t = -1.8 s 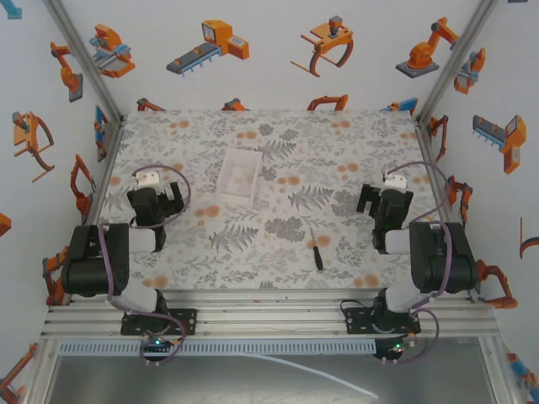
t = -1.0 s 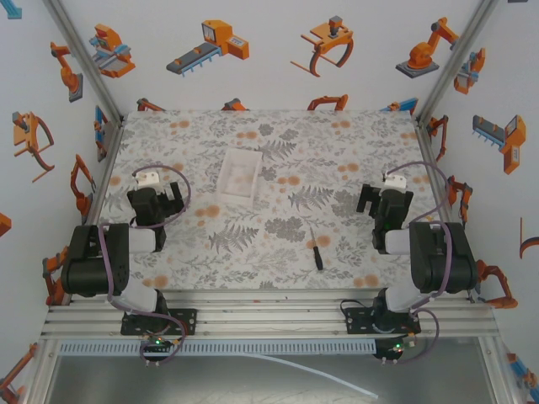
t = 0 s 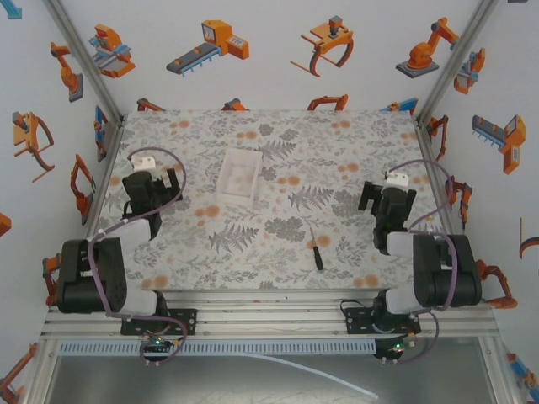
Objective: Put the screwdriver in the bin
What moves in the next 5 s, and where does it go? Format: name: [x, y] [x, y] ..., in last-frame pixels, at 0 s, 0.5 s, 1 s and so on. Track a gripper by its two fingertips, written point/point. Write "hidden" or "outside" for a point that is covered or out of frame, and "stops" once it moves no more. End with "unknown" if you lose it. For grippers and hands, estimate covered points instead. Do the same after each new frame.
black-handled screwdriver: [317, 251] [317, 251] [317, 251] [317, 251] [317, 251] [317, 251] [314, 249] [303, 231] [276, 204] [250, 183] [241, 177]
left gripper: [181, 198]/[165, 202] [182, 205]/[164, 207] [183, 211]/[164, 211] [184, 219]/[163, 216] [189, 225]/[169, 223] [199, 235]/[180, 234] [201, 238]/[181, 237] [196, 232]/[177, 231] [192, 224]/[172, 223] [193, 220]/[173, 219] [194, 219]/[174, 219]
right gripper: [360, 210]/[375, 214] [342, 227]/[357, 229] [324, 245]/[340, 245] [308, 258]/[325, 258] [308, 262]/[325, 262] [312, 262]/[322, 261] [311, 260]/[320, 259] [301, 244]/[309, 243] [274, 216]/[282, 215] [247, 195]/[255, 194] [237, 189]/[246, 188]

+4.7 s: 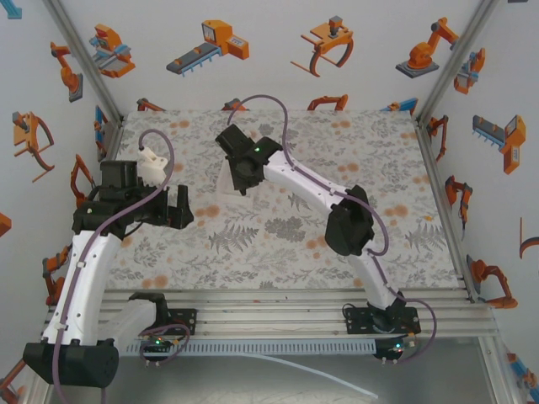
left gripper: [194, 219]/[174, 219] [194, 219]/[174, 219] [195, 218]/[175, 218] [196, 218]/[176, 218] [197, 217]/[177, 217] [197, 217]/[176, 217] [193, 216]/[173, 216] [184, 213]/[165, 215] [175, 210]/[157, 215] [175, 209]/[159, 214] [182, 213]/[167, 217]
right gripper: [237, 189]/[247, 188] [237, 189]/[246, 187] [236, 189]/[245, 187] [235, 189]/[244, 187] [233, 190]/[243, 189] [229, 185]/[245, 183] [242, 177]/[259, 176] [300, 198]/[316, 199] [358, 219]/[373, 222] [359, 218]/[373, 222] [358, 213]/[372, 217]

